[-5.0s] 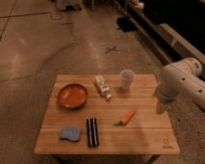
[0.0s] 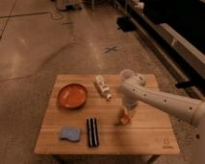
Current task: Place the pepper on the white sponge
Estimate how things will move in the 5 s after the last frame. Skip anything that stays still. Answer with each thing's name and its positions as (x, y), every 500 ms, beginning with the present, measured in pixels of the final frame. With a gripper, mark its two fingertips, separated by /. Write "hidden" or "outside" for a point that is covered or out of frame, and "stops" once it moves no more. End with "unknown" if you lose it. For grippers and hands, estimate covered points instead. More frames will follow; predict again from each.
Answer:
orange pepper: (127, 117) (124, 118) (120, 118) (116, 118) (112, 119) (108, 119) (105, 119) (101, 119) (97, 120) (93, 120) (89, 120)
robot's right gripper: (130, 120)/(122, 106) (129, 120)/(122, 107) (128, 120)/(121, 107) (126, 117)/(121, 109) (121, 114)/(119, 111) (116, 114)/(115, 112) (112, 115)/(110, 112) (112, 117)/(107, 111) (103, 116)/(102, 115) (96, 118)/(95, 117) (89, 121)/(88, 120)

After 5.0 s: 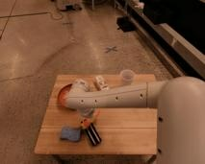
orange pepper: (89, 120) (88, 121) (87, 121) (86, 122) (85, 122) (84, 123) (83, 123) (82, 123) (81, 124) (80, 124) (79, 125)
robot's right gripper: (89, 121)/(88, 120) (84, 123)/(83, 122) (81, 125)/(80, 124) (80, 126)/(78, 125) (79, 126)/(78, 125) (78, 126)/(77, 125) (78, 126)/(77, 125) (78, 126)/(77, 125) (78, 126)/(77, 125) (80, 127)/(74, 124) (80, 127)/(74, 124)

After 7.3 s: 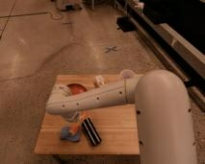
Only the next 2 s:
orange pepper: (77, 125) (77, 125) (77, 125) (74, 128) (73, 129)
robot's right gripper: (80, 127)/(74, 124) (80, 127)/(74, 124) (79, 126)/(74, 124) (76, 129)/(71, 127) (81, 131)/(64, 125)

